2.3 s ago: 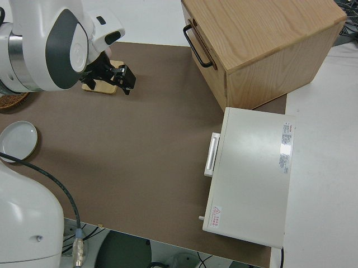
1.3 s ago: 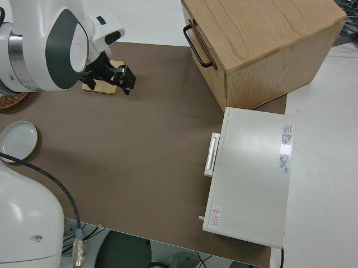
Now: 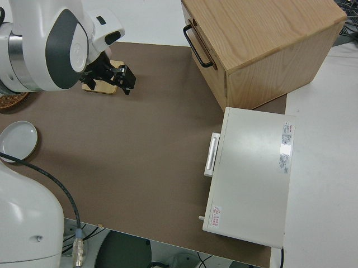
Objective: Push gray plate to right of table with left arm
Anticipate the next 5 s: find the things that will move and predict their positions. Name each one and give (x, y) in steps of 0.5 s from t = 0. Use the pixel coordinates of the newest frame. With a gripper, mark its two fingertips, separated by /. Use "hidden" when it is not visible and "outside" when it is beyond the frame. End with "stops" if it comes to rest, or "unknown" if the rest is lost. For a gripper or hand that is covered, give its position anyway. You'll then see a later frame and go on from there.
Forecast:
gray plate: (18, 141) (18, 141) (18, 141) (18, 141) (18, 141) (18, 141) (18, 141) (18, 141) (19, 142) (23, 145) (33, 148)
left gripper: outside outside outside outside outside outside outside outside (6, 148)/(1, 150) (7, 148)/(5, 149) (17, 151)/(15, 151)

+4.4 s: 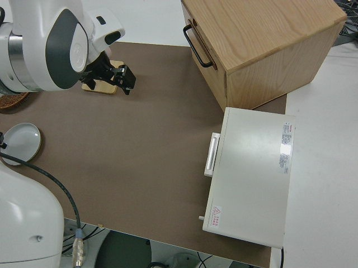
gray plate: (21, 144) (31, 147) (45, 151) (59, 154) (71, 156) (84, 157) (96, 158) (106, 159) (111, 161) (115, 162) (115, 162)
left gripper: (6, 147)/(3, 149) (15, 150)/(13, 151) (29, 155)/(26, 155) (42, 159)/(40, 159) (54, 161)/(51, 162) (66, 163)/(63, 164) (77, 165)/(75, 165) (88, 166)/(85, 167) (93, 166)/(88, 168) (98, 167)/(90, 169) (97, 162)/(79, 164)

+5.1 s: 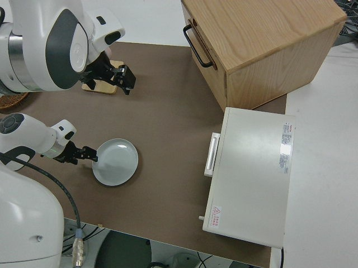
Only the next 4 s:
left gripper: (96, 160)/(76, 163) (82, 143)/(61, 146) (58, 128)/(37, 131) (31, 114)/(10, 116) outside outside outside outside outside

